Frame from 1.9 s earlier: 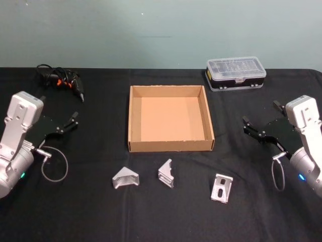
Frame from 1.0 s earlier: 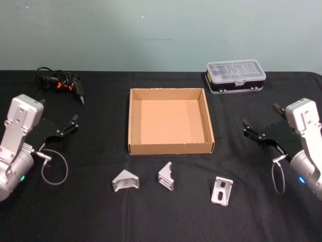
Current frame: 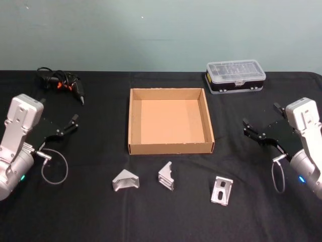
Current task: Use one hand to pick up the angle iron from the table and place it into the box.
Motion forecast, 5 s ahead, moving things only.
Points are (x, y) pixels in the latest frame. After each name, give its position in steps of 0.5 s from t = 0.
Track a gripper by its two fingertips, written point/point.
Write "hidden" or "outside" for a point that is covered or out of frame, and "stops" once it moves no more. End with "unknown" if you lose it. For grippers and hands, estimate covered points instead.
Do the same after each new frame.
robot's right gripper: (246, 120)/(275, 105) (254, 113)/(284, 97) (260, 114)/(289, 93) (246, 140)/(267, 114) (235, 174)/(249, 147) (231, 183)/(244, 157) (223, 193)/(236, 166) (220, 196)/(232, 170) stops

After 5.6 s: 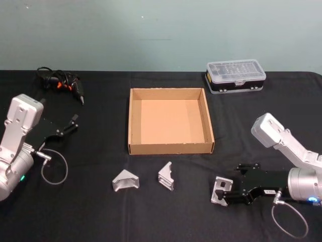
silver angle bracket: (222, 190) (214, 159) (209, 136) (200, 120) (195, 119) (190, 119) (188, 122) stops
robot's right gripper: (219, 192)/(229, 170) (217, 154)/(220, 150) (213, 132)/(216, 128) (203, 115)/(206, 112) (197, 111)/(200, 108) (193, 113)/(196, 110) (189, 116)/(195, 110) (187, 116)/(203, 102) (193, 107)/(216, 90) (197, 126)/(219, 106) (189, 159)/(210, 136)

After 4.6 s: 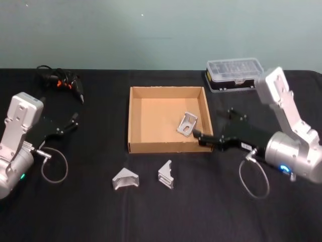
silver angle bracket: (166, 175) (166, 175) (166, 175) (166, 175) (166, 175) (166, 175) (166, 174) (167, 168) (173, 148) (180, 128) (168, 118)
robot's right gripper: (196, 133)/(218, 112) (186, 166)/(207, 143) (172, 182)/(192, 160) (166, 190)/(186, 167) (162, 190)/(181, 167) (160, 190)/(179, 167) (163, 184)/(174, 172) (168, 181)/(171, 178) (172, 175)/(174, 172) (181, 134)/(183, 132) (169, 122)/(171, 120)

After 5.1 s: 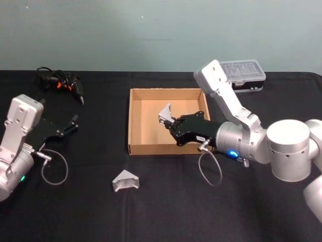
silver angle bracket: (166, 116) (163, 120) (163, 127) (164, 132) stops
robot's right gripper: (167, 122)/(170, 120) (164, 125)/(166, 124) (165, 126)/(167, 124) (160, 128)/(171, 118) (160, 124)/(180, 106) (164, 131)/(186, 111) (151, 166)/(170, 141) (143, 187)/(160, 160) (137, 189)/(153, 162) (132, 187)/(149, 161) (130, 187)/(146, 162)

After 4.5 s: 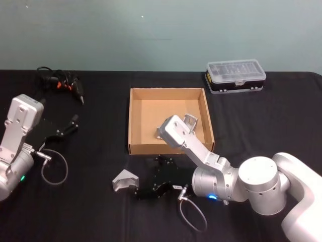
silver angle bracket: (125, 179) (126, 178) (127, 177) (128, 175) (130, 166) (152, 137) (177, 110) (178, 106) (172, 104) (169, 105) (166, 109)
robot's right gripper: (132, 187)/(149, 161) (130, 187)/(146, 162) (133, 179)/(142, 165) (137, 173)/(139, 170) (138, 171)/(139, 169) (161, 136)/(163, 134) (195, 106)/(197, 105) (188, 105)/(190, 103) (182, 103)/(183, 102) (178, 105)/(179, 104) (176, 107)/(181, 103)

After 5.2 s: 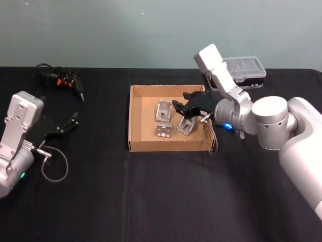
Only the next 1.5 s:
robot's right gripper: (175, 104)/(184, 98) (177, 100)/(197, 86) (200, 107)/(226, 89) (216, 111)/(243, 95)

